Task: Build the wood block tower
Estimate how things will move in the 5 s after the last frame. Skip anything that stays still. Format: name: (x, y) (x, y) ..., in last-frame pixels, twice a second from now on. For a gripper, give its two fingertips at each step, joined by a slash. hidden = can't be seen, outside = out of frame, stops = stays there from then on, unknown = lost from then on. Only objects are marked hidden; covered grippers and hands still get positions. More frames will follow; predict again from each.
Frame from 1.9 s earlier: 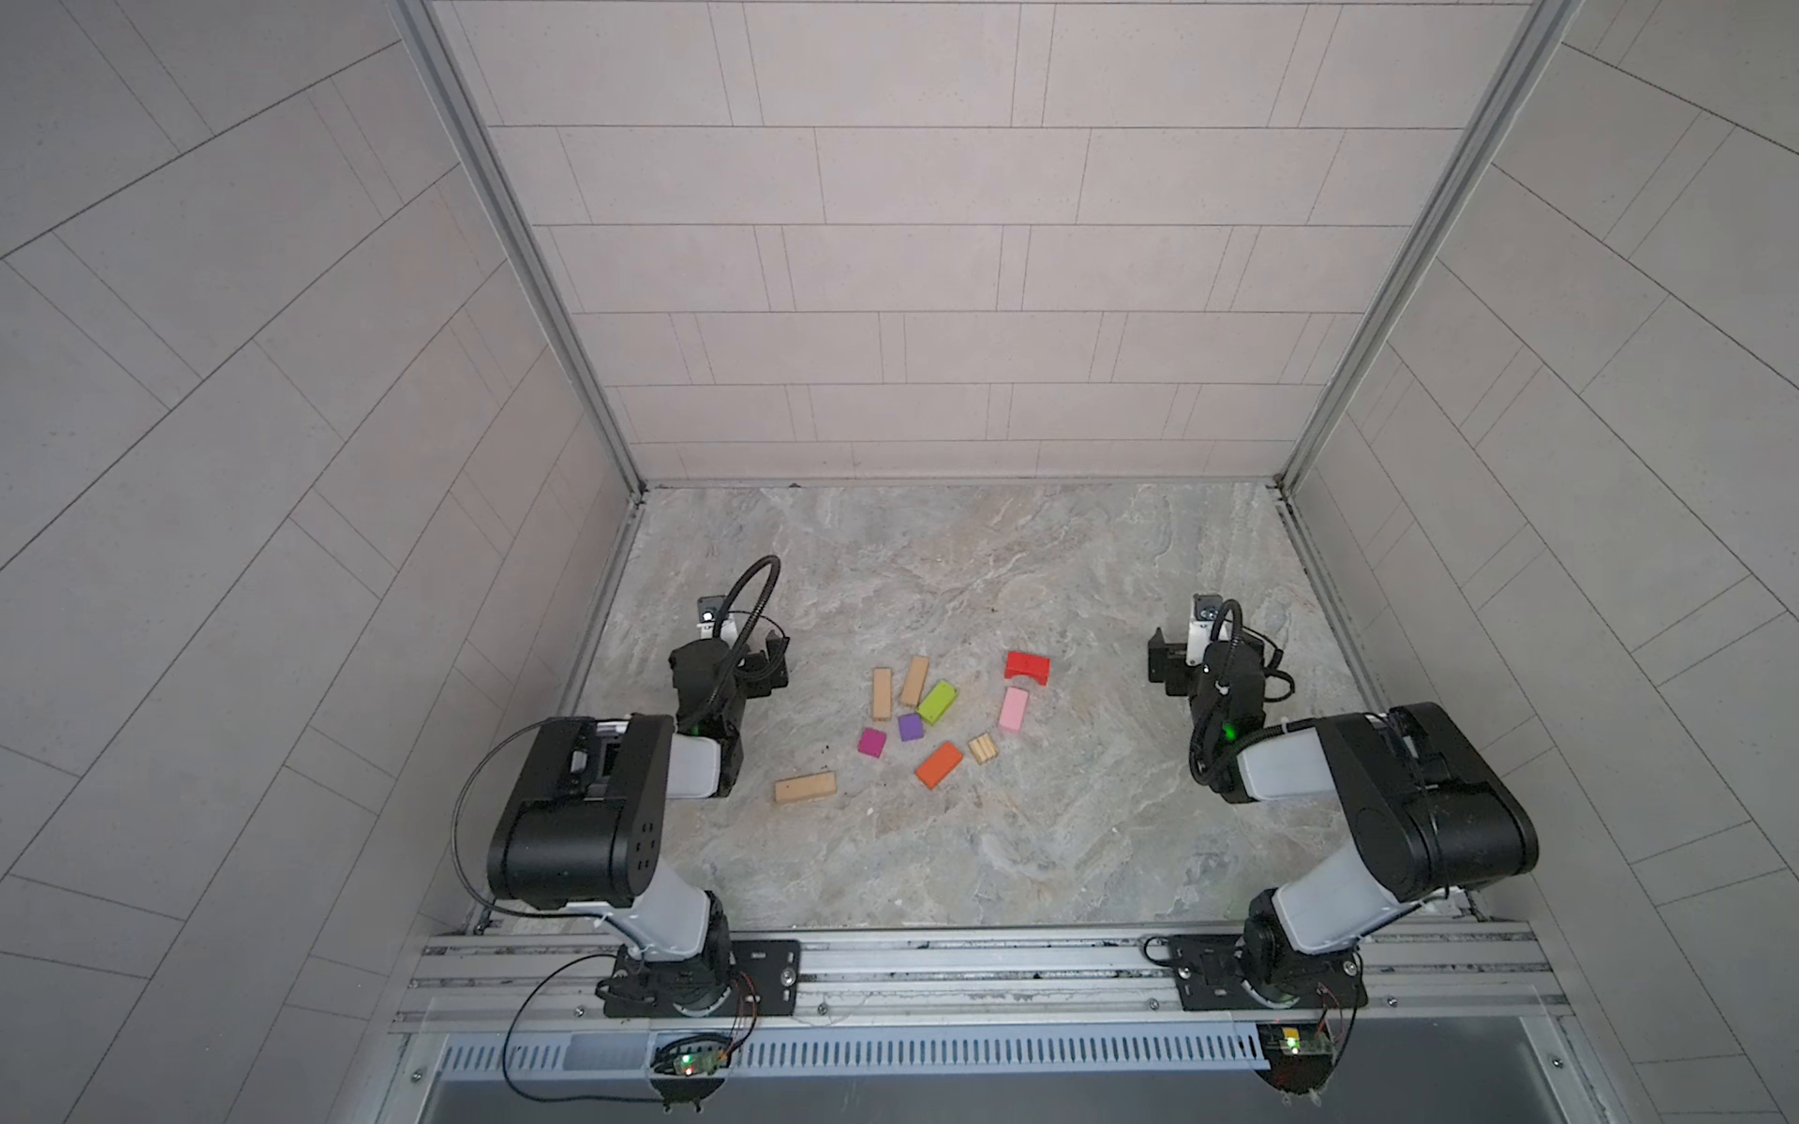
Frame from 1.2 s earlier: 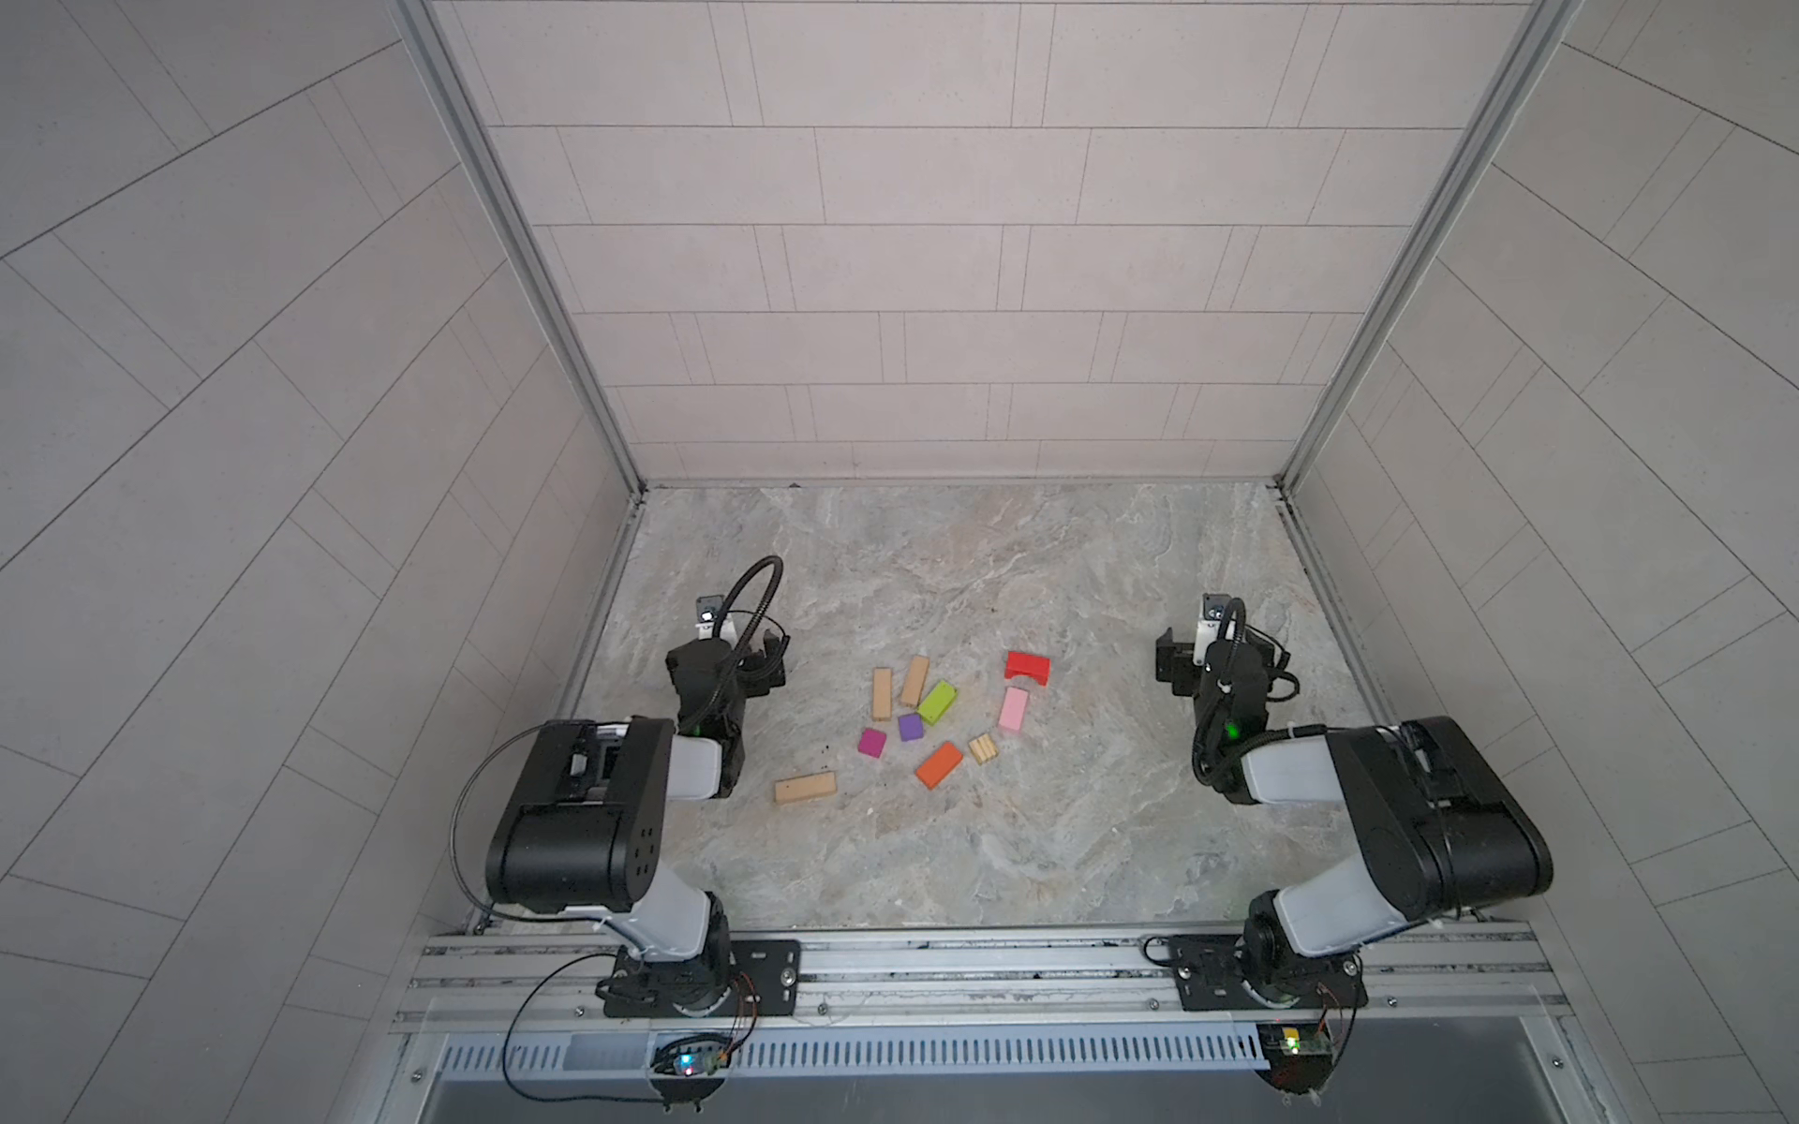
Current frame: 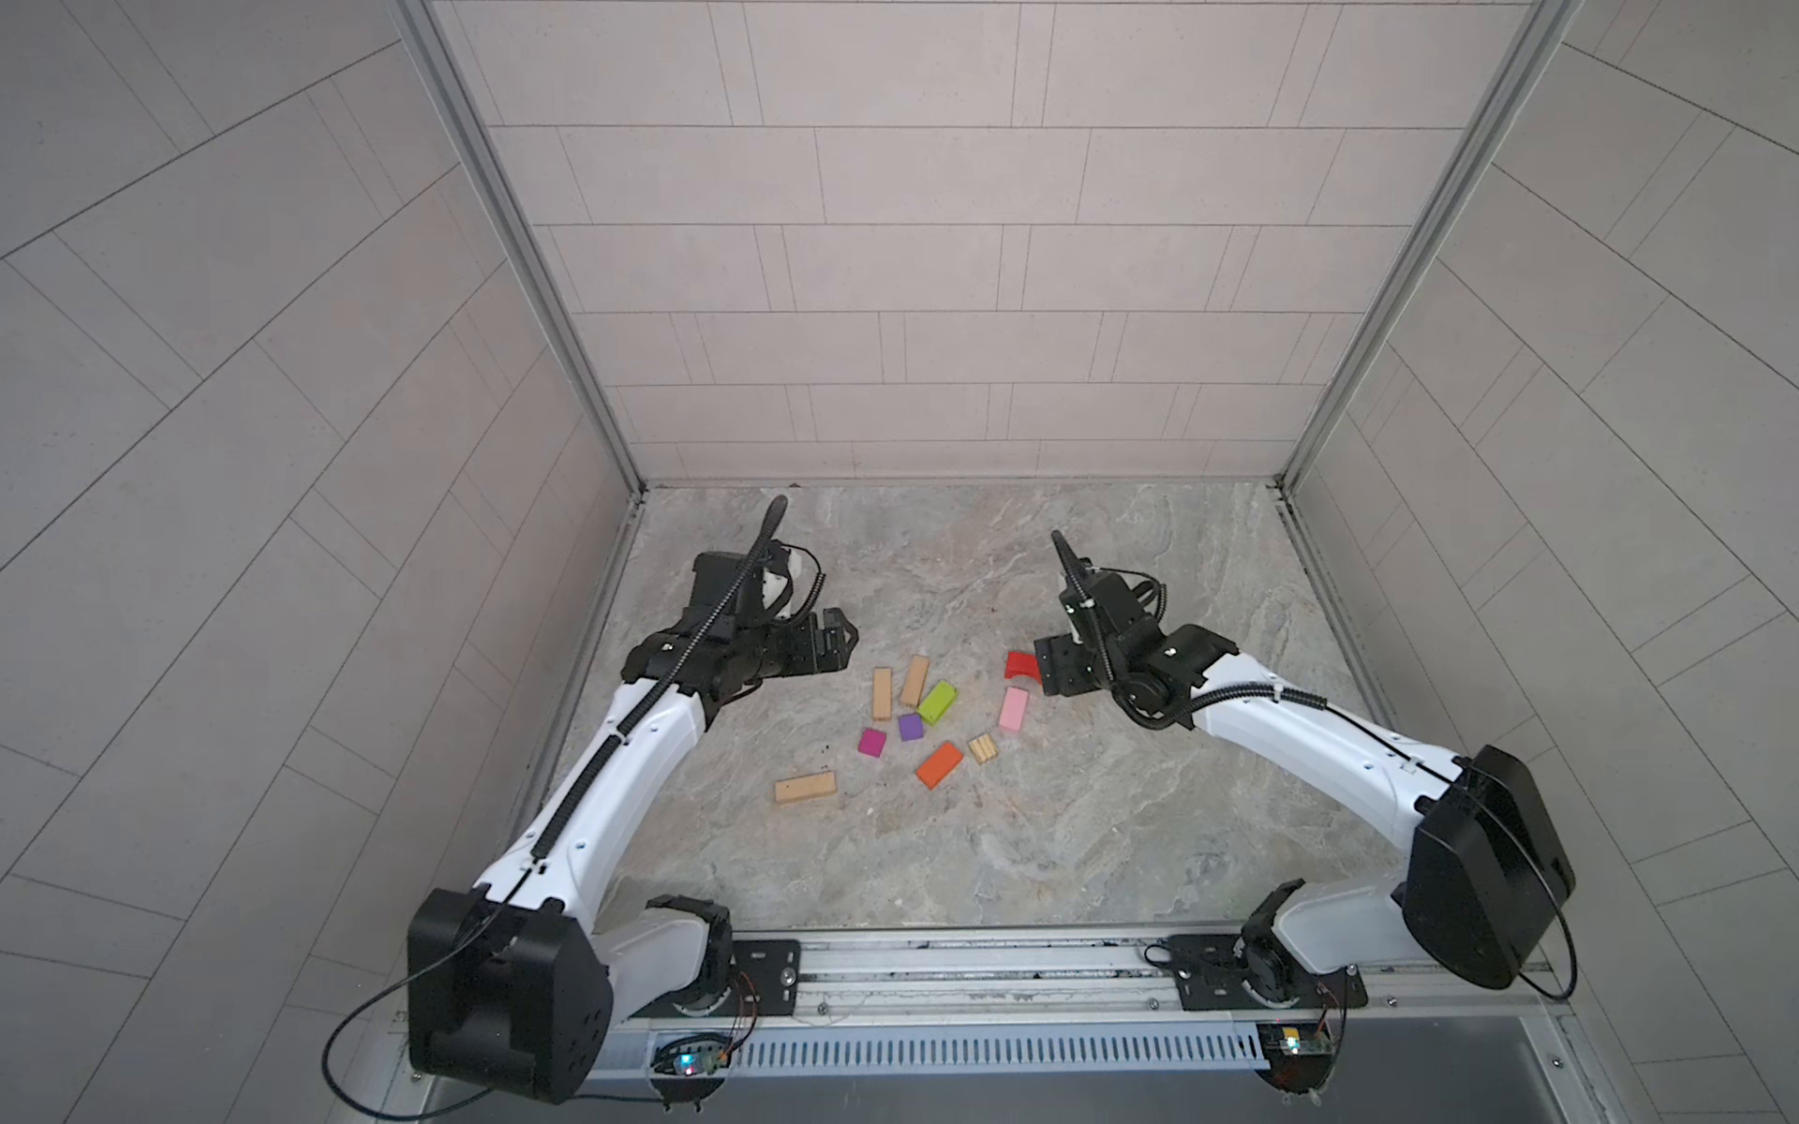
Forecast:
long natural wood block: (914, 680) (914, 680) hidden hidden hidden hidden hidden hidden hidden hidden (975, 641)
right gripper: (1048, 688)/(1040, 646) (989, 711)/(967, 677) (942, 707)/(912, 687) (930, 702)/(904, 690) (927, 697)/(905, 688) (929, 688)/(910, 678) (949, 672)/(934, 656) (963, 662)/(950, 645) (972, 654)/(961, 637) stops

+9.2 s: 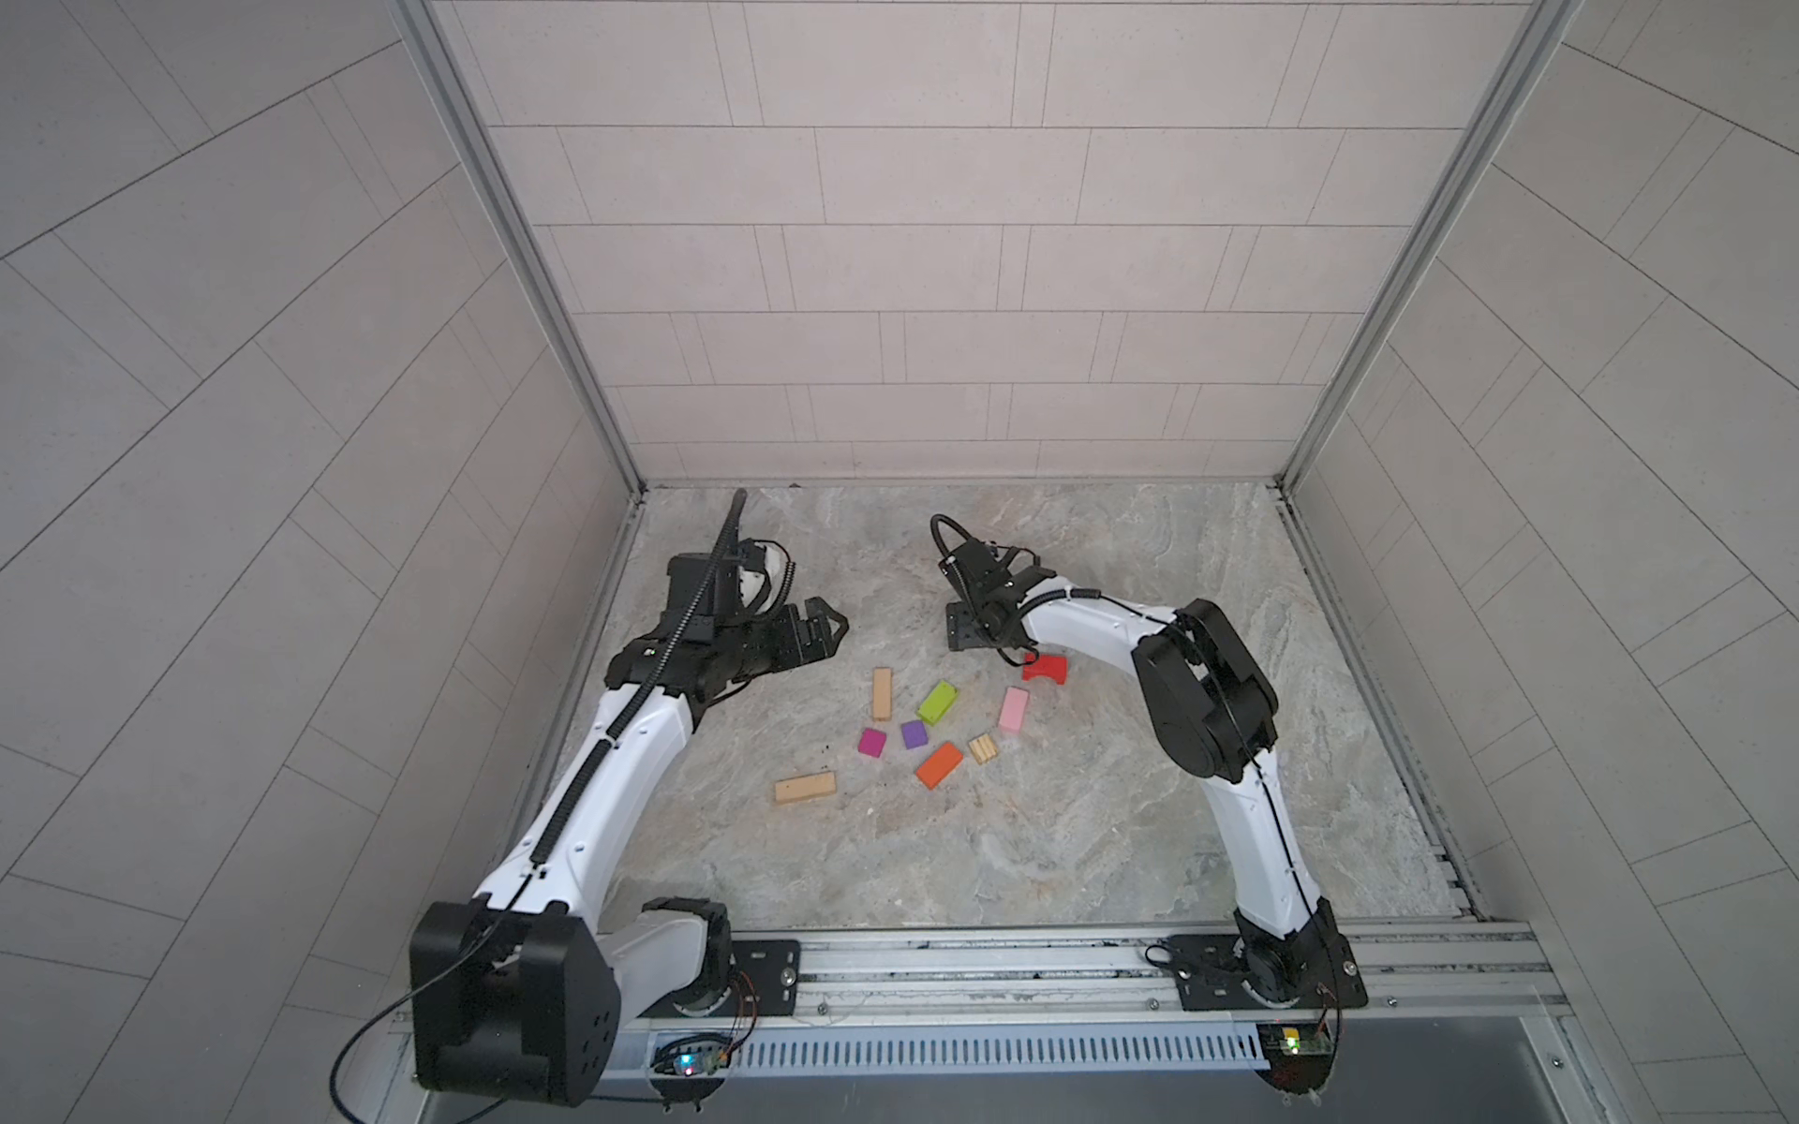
right gripper: (978, 638)/(978, 618) (973, 652)/(968, 625) (968, 666)/(958, 631) (933, 687)/(921, 651) (891, 707)/(877, 673) (892, 711)/(877, 680) (907, 708)/(891, 680) (914, 699)/(902, 672) (887, 703)/(873, 669) stops

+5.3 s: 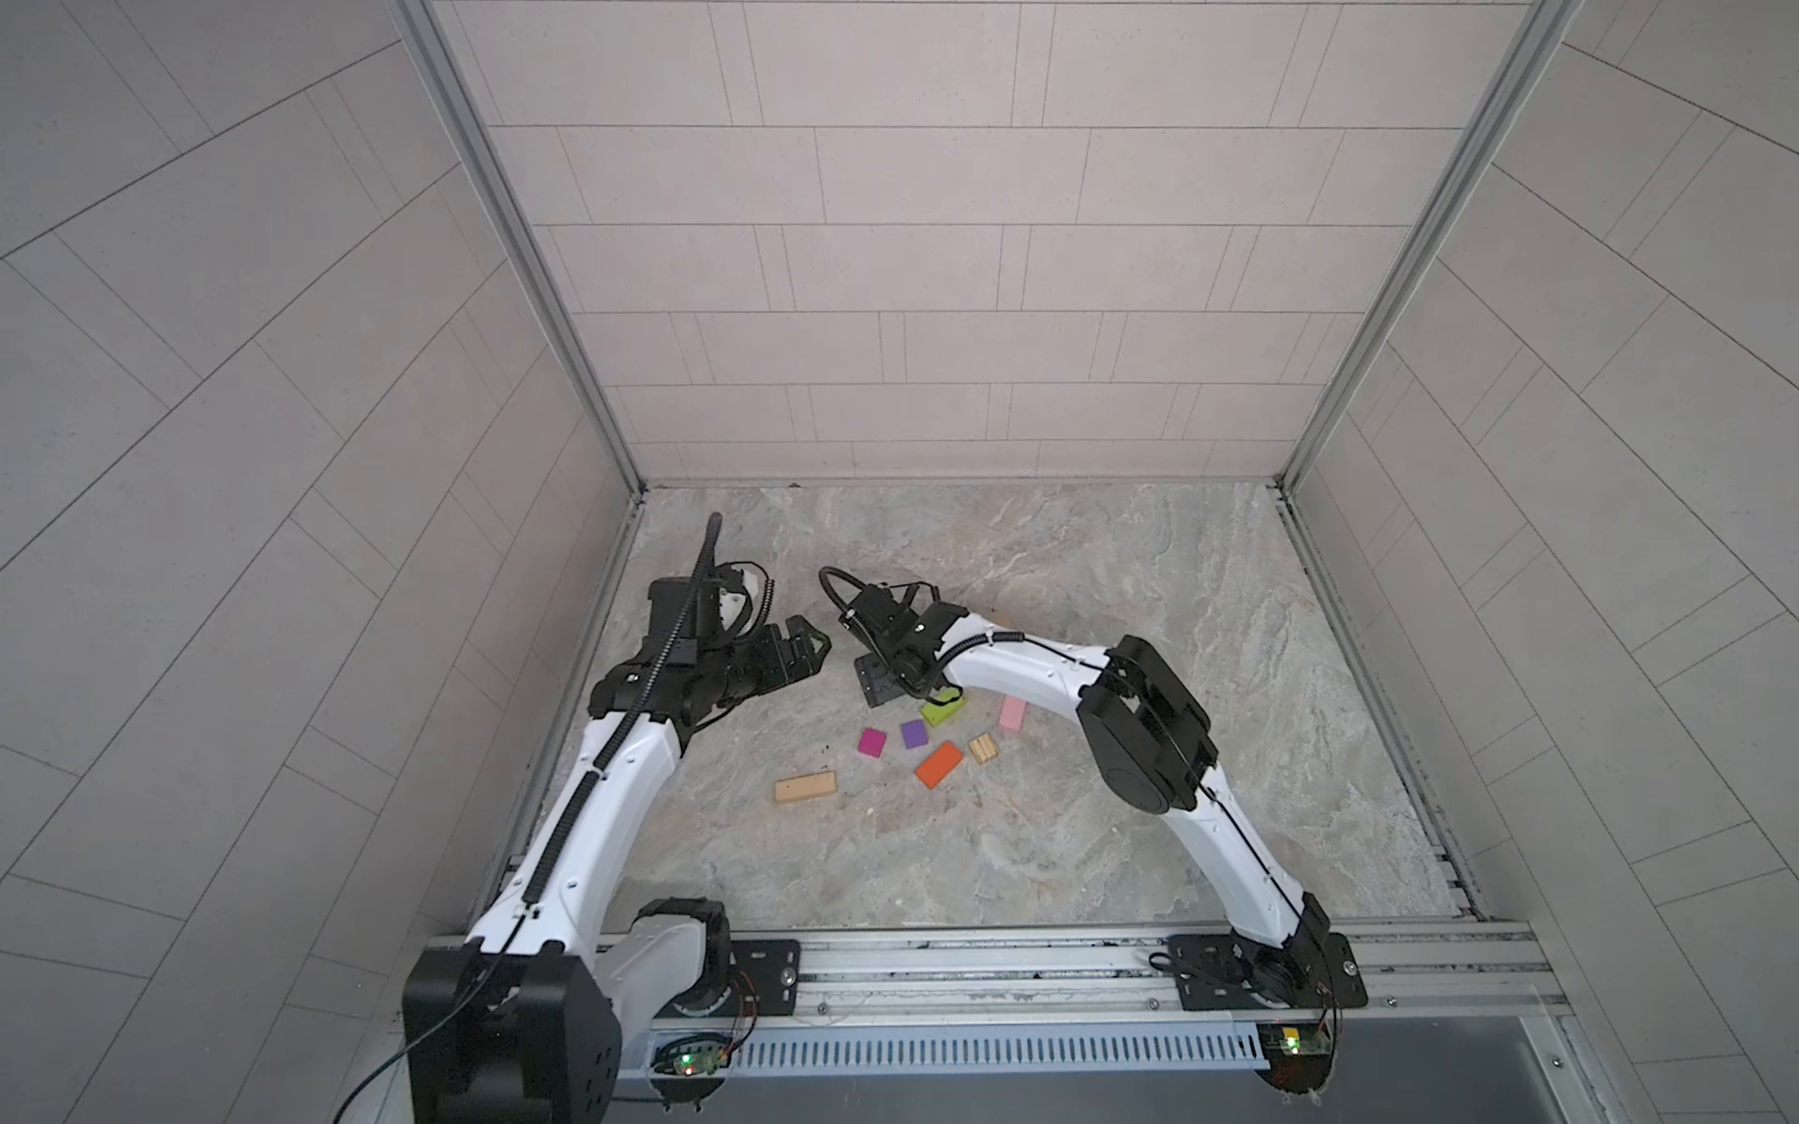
right gripper: (888, 694)/(880, 672) (888, 691)/(880, 672) (925, 681)/(920, 661) (958, 670)/(956, 650) (976, 658)/(976, 639) (985, 651)/(985, 634) stops

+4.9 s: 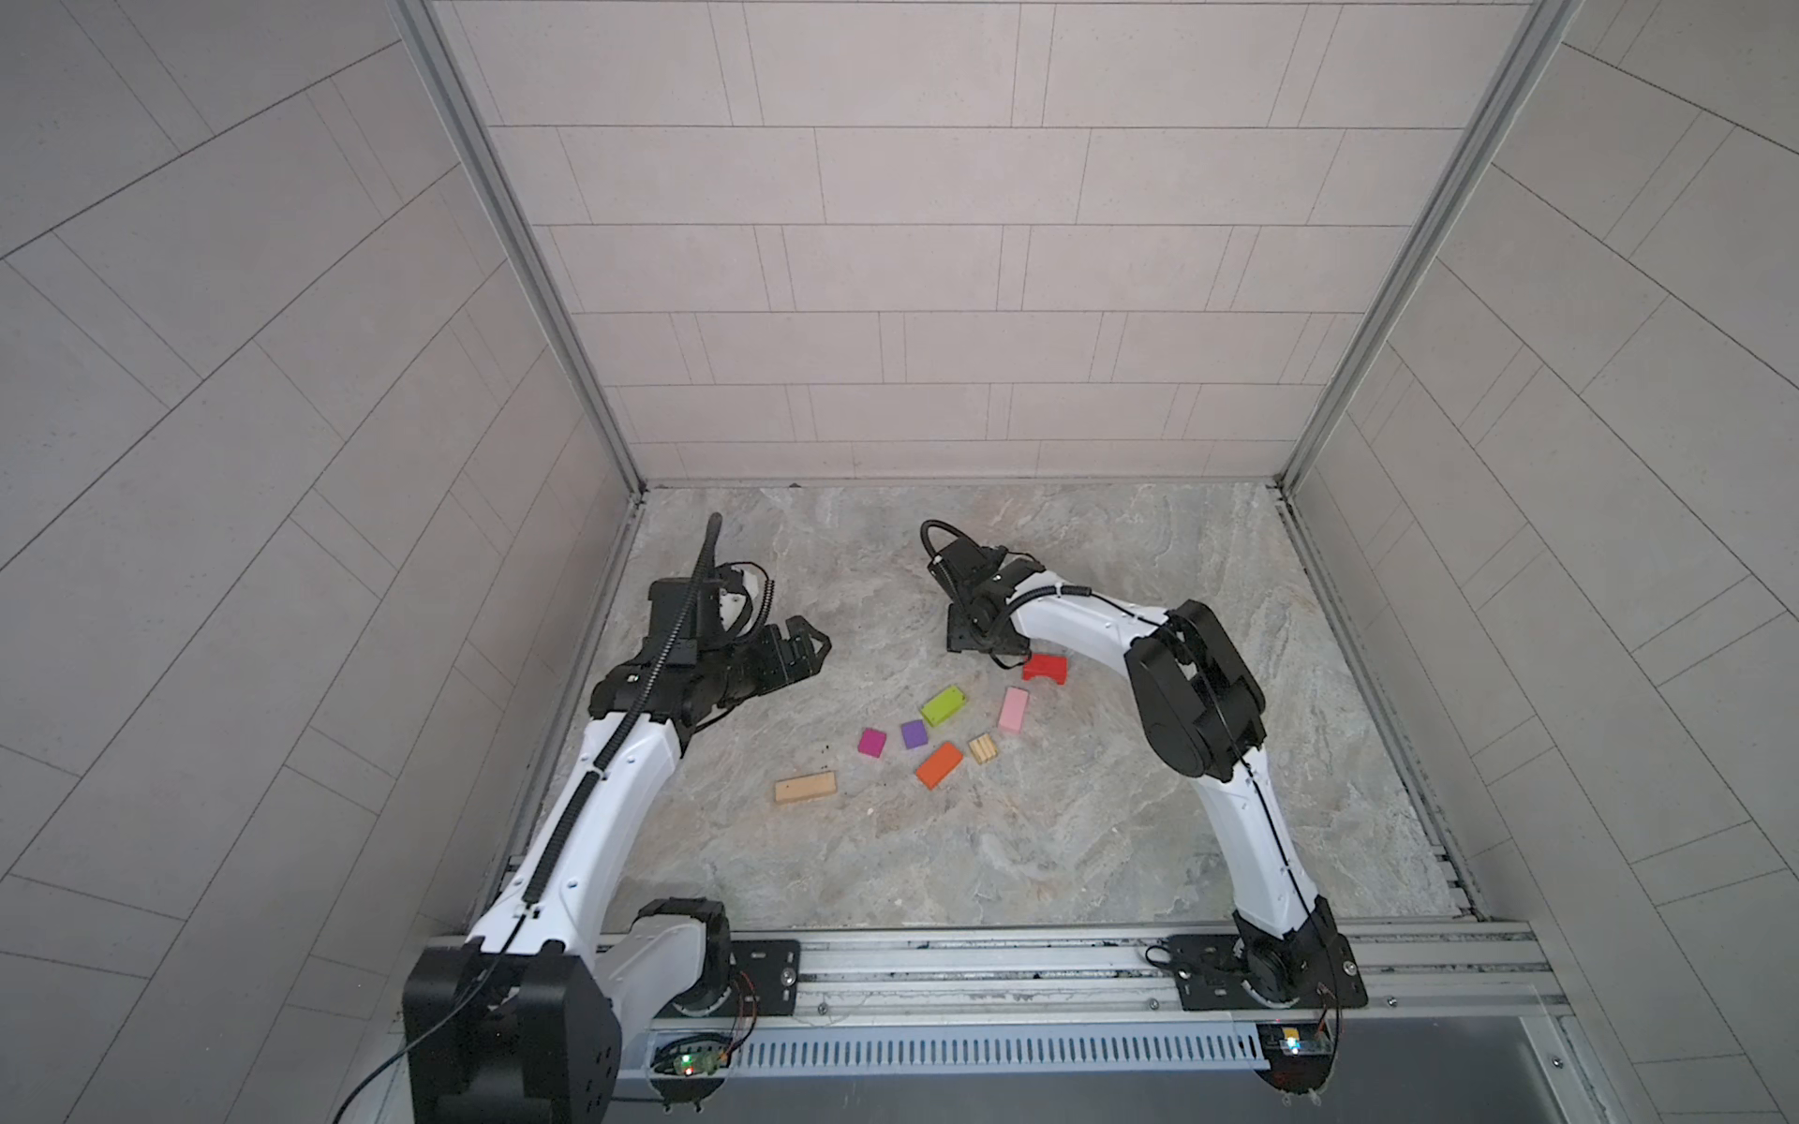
left gripper: (798, 615)/(832, 643) (798, 615)/(832, 643) (798, 615)/(832, 643) (804, 649)/(829, 685) (809, 682)/(826, 726) (809, 722)/(819, 768) (805, 748)/(814, 792) (805, 755)/(814, 791) (806, 770)/(812, 793) (848, 716)/(852, 736) (923, 670)/(924, 689)
right gripper: (987, 646)/(987, 629) (987, 646)/(987, 629) (981, 649)/(981, 624) (984, 649)/(983, 619) (988, 649)/(985, 615) (996, 651)/(994, 614) (1013, 656)/(1013, 617) (1022, 658)/(1022, 618) (1020, 656)/(1020, 616) (1032, 657)/(1032, 615) (1067, 665)/(1073, 623)

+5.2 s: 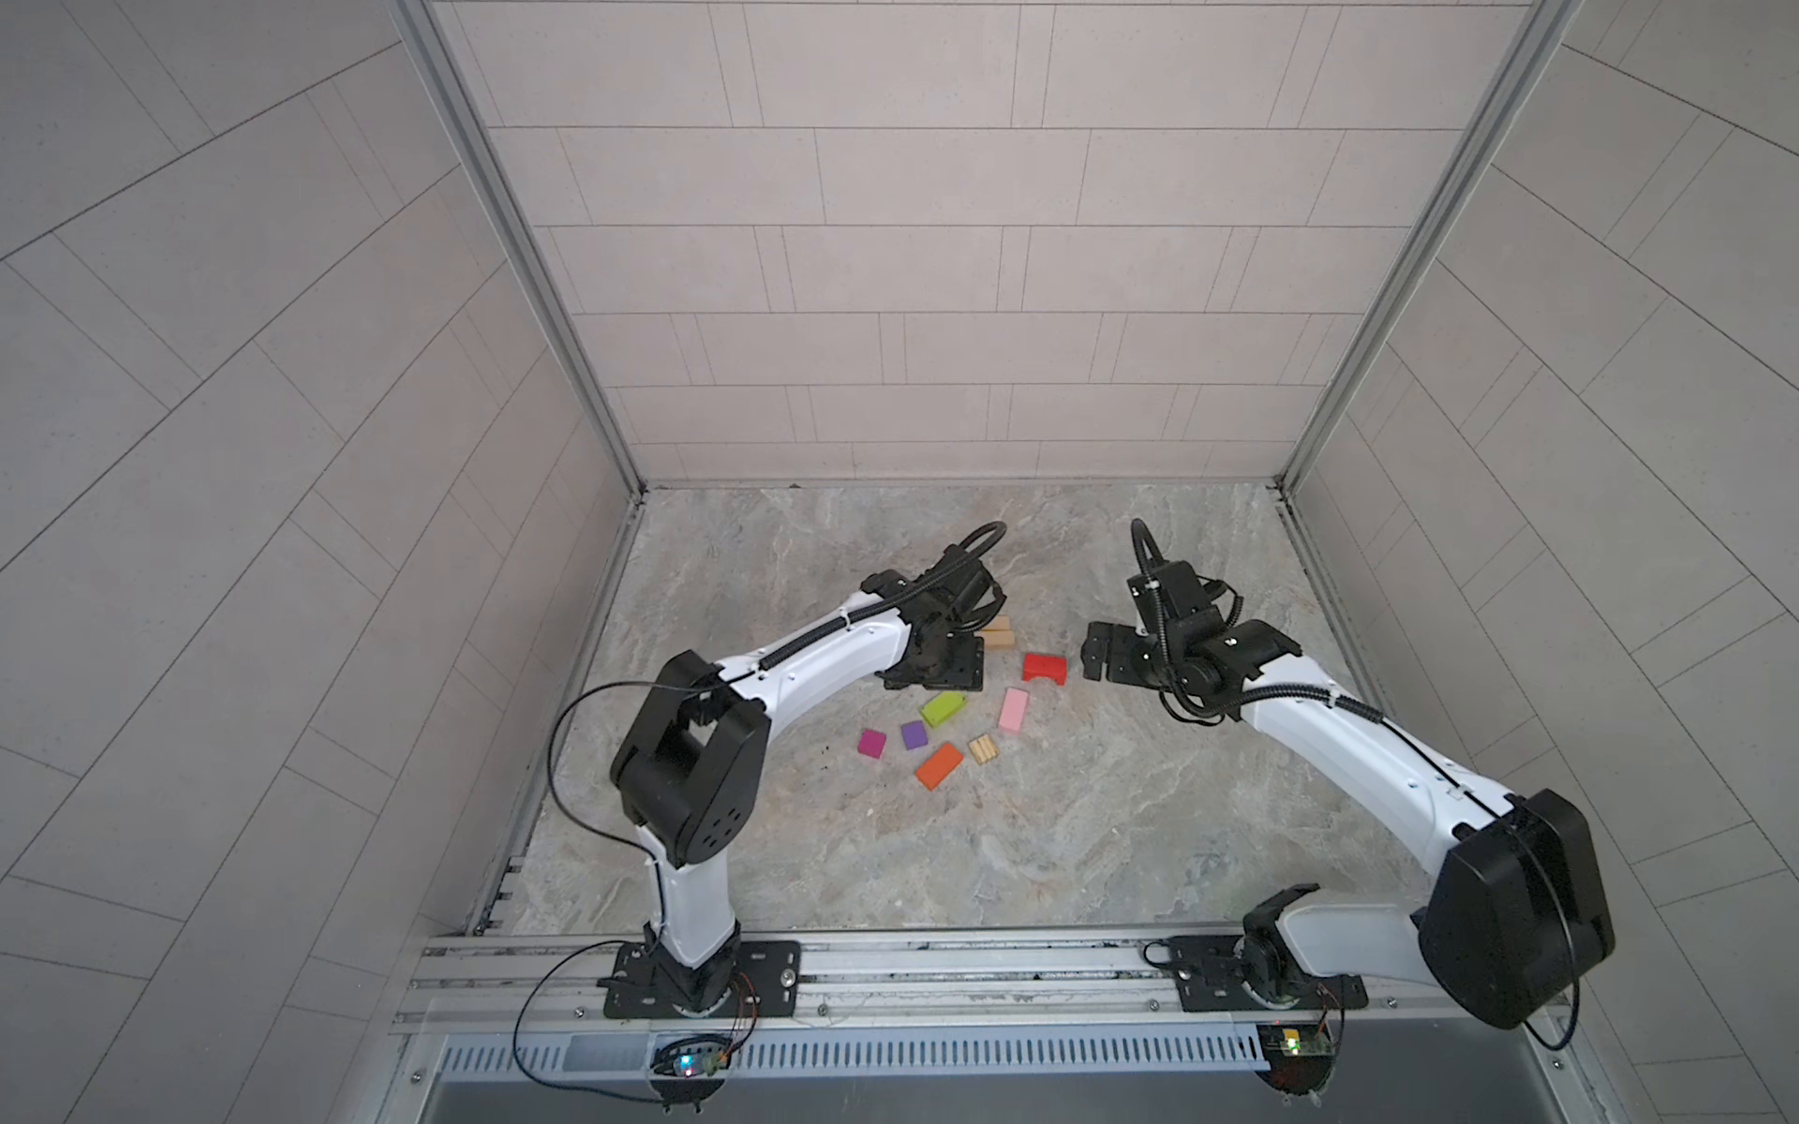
left gripper: (950, 660)/(950, 680) (978, 643)/(978, 663) (981, 646)/(981, 666) (983, 646)/(983, 666) (984, 645)/(984, 666) (984, 643)/(984, 666) (984, 641)/(984, 666) (983, 609)/(983, 637) (925, 601)/(925, 629) stops
right gripper: (1082, 669)/(1091, 627) (1105, 677)/(1116, 635) (1102, 675)/(1113, 632) (1106, 674)/(1118, 632) (1107, 676)/(1119, 634) (1106, 678)/(1119, 636) (1105, 680)/(1119, 638) (1092, 648)/(1103, 609) (1063, 622)/(1068, 585) (1044, 626)/(1045, 592) (1034, 633)/(1034, 599)

